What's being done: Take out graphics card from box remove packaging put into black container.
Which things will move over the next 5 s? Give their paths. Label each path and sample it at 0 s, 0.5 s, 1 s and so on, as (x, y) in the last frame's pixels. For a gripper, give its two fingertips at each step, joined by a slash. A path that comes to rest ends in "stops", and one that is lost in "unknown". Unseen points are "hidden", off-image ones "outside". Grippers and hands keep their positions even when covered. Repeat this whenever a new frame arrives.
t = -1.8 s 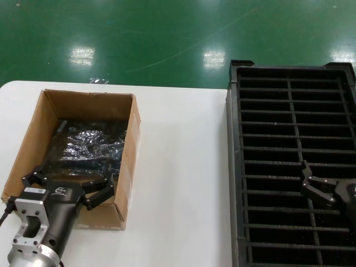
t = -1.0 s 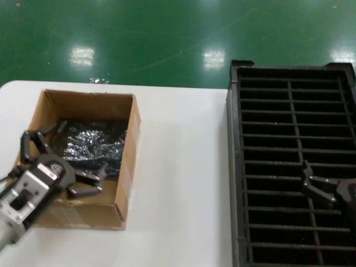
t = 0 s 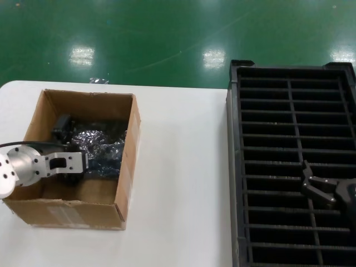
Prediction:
translucent antistatic bag: (90, 150) (90, 150) (91, 150) (91, 149) (99, 145) (112, 138) (124, 130) (132, 134) (135, 139) stops
graphics card with metal bracket: (87, 151) (88, 152) (89, 151) (89, 150) (96, 146) (108, 140) (119, 133) (126, 137) (128, 142) stops
robot's left gripper: (79, 119)/(84, 166) (82, 122)/(85, 159) (85, 128)/(87, 152) (83, 133)/(84, 141) (79, 127)/(80, 130) (68, 98)/(69, 101) (91, 94)/(92, 97) (122, 122)/(121, 125) stops
robot's right gripper: (303, 162)/outside (303, 162)/outside (303, 162)/outside (303, 162)/outside (303, 162)/outside (303, 162)/outside (303, 162)/outside (302, 162)/outside (252, 138)/(313, 124) (198, 147)/(246, 127) (187, 140)/(215, 124)

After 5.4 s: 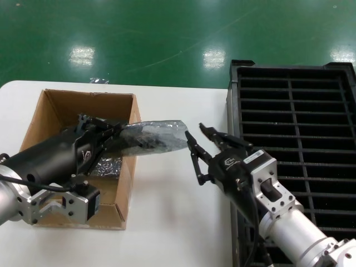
robot's right gripper: (184, 138)/(199, 128) (172, 140)/(176, 137) (165, 141)/(167, 138) (165, 143)/(166, 140) (155, 148)/(156, 146) (147, 158)/(149, 153) (143, 158)/(148, 146) (138, 166)/(155, 132) (138, 162)/(152, 136) (137, 155)/(145, 141) (143, 155)/(147, 148)

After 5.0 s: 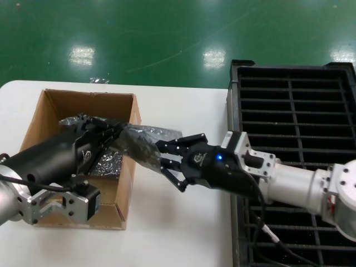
translucent antistatic bag: (127, 141) (126, 139) (124, 125) (125, 124) stops
graphics card with metal bracket: (124, 143) (149, 157) (213, 177) (239, 174) (231, 187) (262, 203) (284, 214) (292, 218) (297, 219) (296, 214) (295, 210)
robot's right gripper: (143, 155)/(147, 148) (171, 172)/(174, 164) (255, 197)/(259, 190) (270, 196)/(275, 188) (260, 196)/(262, 188) (287, 212)/(287, 203) (304, 215)/(303, 205) (308, 217)/(306, 207) (312, 218)/(309, 209) (308, 210)/(306, 202) (306, 206)/(304, 198)

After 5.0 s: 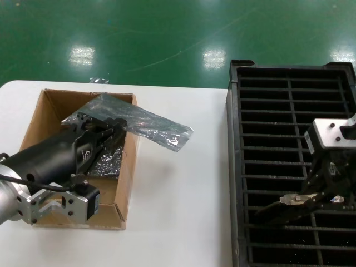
translucent antistatic bag: (126, 122) (126, 122) (126, 122) (126, 122) (126, 122) (127, 122) (164, 132) (196, 172) (181, 171) (180, 180) (180, 182)
graphics card with metal bracket: (295, 210) (296, 207) (297, 204) (294, 208) (289, 215) (285, 216) stops
robot's left gripper: (122, 122)/(121, 125) (122, 122)/(121, 125) (122, 122)/(121, 125) (122, 122)/(121, 125) (122, 122)/(121, 125) (122, 122)/(121, 125) (155, 121)/(156, 125) (179, 180)/(182, 182) (162, 160)/(166, 161) (155, 140)/(170, 145) (60, 63)/(82, 97)
robot's right gripper: (306, 206)/(304, 198) (308, 197)/(306, 190) (312, 196)/(310, 189) (308, 197)/(306, 190) (306, 199)/(301, 185) (316, 205)/(307, 174) (323, 214)/(306, 161) (327, 218)/(307, 154) stops

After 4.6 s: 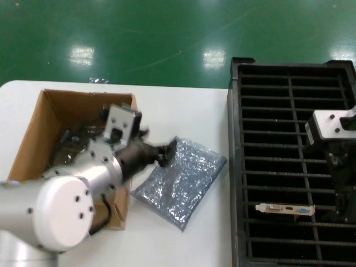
robot's left gripper: (147, 126)/(166, 135) (39, 56)/(61, 97) (77, 69)/(104, 122) (108, 86)/(144, 138) (110, 99)/(157, 143) (86, 117)/(143, 146) (52, 151)/(112, 160) (48, 156)/(108, 163) stops
robot's right gripper: (328, 218)/(307, 154) (325, 218)/(304, 154) (248, 221)/(236, 156) (177, 205)/(182, 137) (159, 165)/(189, 106) (205, 136)/(255, 101) (287, 155)/(346, 145) (298, 161)/outside stops

